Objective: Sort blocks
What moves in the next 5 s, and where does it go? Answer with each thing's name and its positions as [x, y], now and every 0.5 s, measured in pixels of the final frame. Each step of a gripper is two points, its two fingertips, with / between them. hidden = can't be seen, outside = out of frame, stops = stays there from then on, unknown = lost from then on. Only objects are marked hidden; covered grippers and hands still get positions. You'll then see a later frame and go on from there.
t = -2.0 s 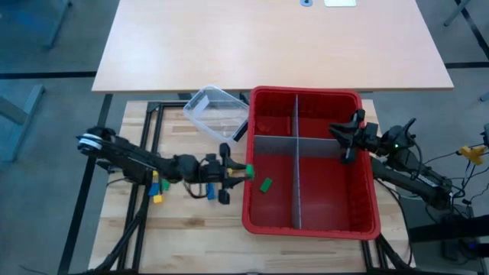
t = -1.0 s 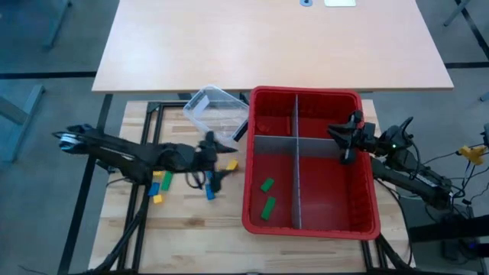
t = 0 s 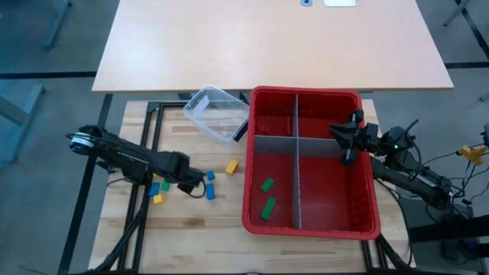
long green block: [167, 180] [167, 180] [167, 180] [167, 180] [167, 180] [167, 180] [167, 180] [168, 182] [176, 183] [197, 170] [220, 167]
robot's left gripper: [168, 174]/[180, 181] [161, 177]/[173, 183] [162, 177]/[173, 185] [163, 174]/[173, 183] [164, 172]/[174, 181] [166, 169]/[175, 178] [169, 168]/[180, 175] [163, 174]/[174, 179] [173, 181]/[176, 183] [197, 161]/[200, 164] [221, 160]/[222, 165]

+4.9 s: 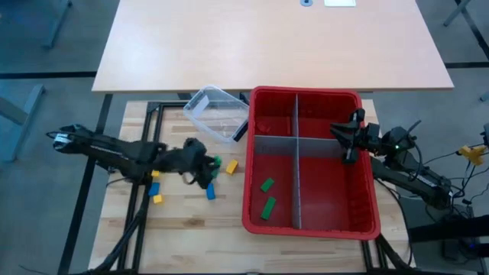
long green block: [215, 167] [241, 169] [265, 180] [269, 195] stops
robot's left gripper: [217, 161]/[219, 165] [242, 162]/[242, 167] [268, 171]/[267, 177] [248, 160]/[249, 172] [187, 174]/[187, 174] [163, 193]/[163, 193] [151, 195]/[151, 195] [154, 198]/[154, 198] [157, 196]/[157, 196] [187, 186]/[187, 186] [162, 184]/[162, 184]

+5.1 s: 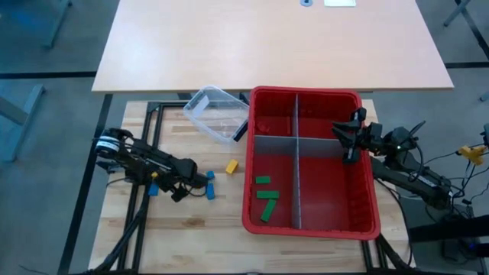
robot's left gripper: [158, 185]/[158, 185] [155, 189]/[155, 189] [152, 184]/[152, 184] [167, 170]/[167, 170] [160, 162]/[160, 162] [159, 168]/[159, 168] [159, 164]/[159, 164] [156, 166]/[156, 166] [160, 171]/[160, 171] [165, 167]/[165, 167] [155, 165]/[155, 165]

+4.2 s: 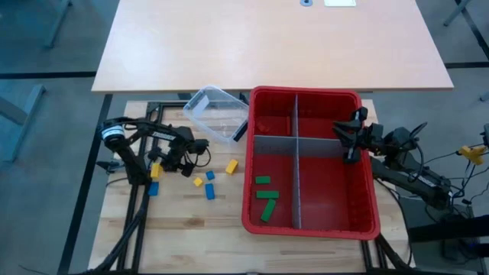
small yellow cube: [198, 182] [198, 182] [198, 182] [204, 184] [213, 189] [222, 193] [226, 195] [230, 196] stops
yellow rectangular block: [156, 170] [156, 171] [155, 171] hidden hidden hidden hidden [217, 186] stops
blue rectangular block: [154, 189] [154, 189] [154, 189] [154, 189] [154, 189] [154, 189] [154, 189] [154, 189] [153, 189] [153, 189] [162, 179]
small blue cube: [210, 175] [210, 175] [210, 175] [214, 176] [221, 178] [228, 180] [231, 180] stops
blue rectangular block: [210, 191] [210, 191] [210, 191] [214, 193] [220, 198] [227, 202] [230, 204] stops
robot's left gripper: [166, 172]/[167, 172] [159, 165]/[159, 165] [156, 167]/[156, 167] [156, 173]/[156, 173] [176, 172]/[176, 172] [210, 184]/[210, 184] [185, 180]/[185, 180] [155, 191]/[155, 191] [152, 196]/[152, 196] [154, 197]/[154, 197] [171, 188]/[171, 188]

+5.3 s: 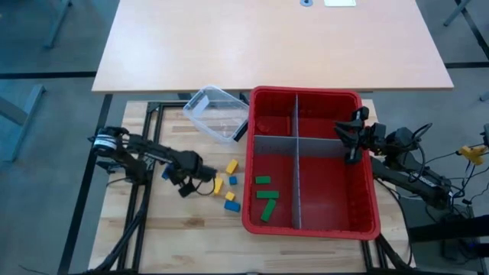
blue rectangular block: [167, 173] [168, 173] [169, 173] [180, 169] [200, 156] [226, 142] [248, 142] [268, 137] [280, 134] stops
robot's left gripper: [171, 177]/[171, 177] [170, 164]/[176, 170] [166, 168]/[176, 176] [177, 170]/[181, 173] [199, 151]/[203, 154] [229, 140]/[230, 146] [254, 137]/[255, 143] [276, 131]/[277, 137] [282, 132]/[283, 137] stops
robot's right gripper: [335, 127]/[336, 123] [335, 128]/[336, 123] [335, 128]/[336, 123] [335, 128]/[336, 123] [335, 128]/[335, 123] [319, 135]/[318, 128] [303, 137]/[300, 128] [289, 142]/[286, 133] [280, 141]/[278, 130] [280, 146]/[277, 134] [280, 143]/[278, 130]

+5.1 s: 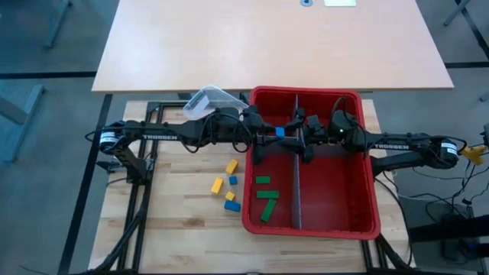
blue rectangular block: [280, 133] [280, 132] [280, 131] [296, 122] [311, 114] [318, 112] hidden hidden hidden hidden hidden
robot's left gripper: [280, 130]/[281, 136] [280, 131]/[281, 136] [281, 130]/[282, 136] [278, 128]/[281, 142] [275, 133]/[277, 143] [272, 135]/[274, 146] [250, 139]/[252, 149] [223, 160]/[224, 168] [225, 184]/[224, 195] [236, 199]/[234, 209] [235, 205]/[233, 214]
robot's right gripper: [279, 142]/[277, 129] [272, 141]/[271, 130] [273, 139]/[272, 132] [276, 135]/[275, 129] [300, 117]/[303, 112] [316, 117]/[323, 111] [318, 123]/[322, 116] [331, 135]/[332, 128] stops

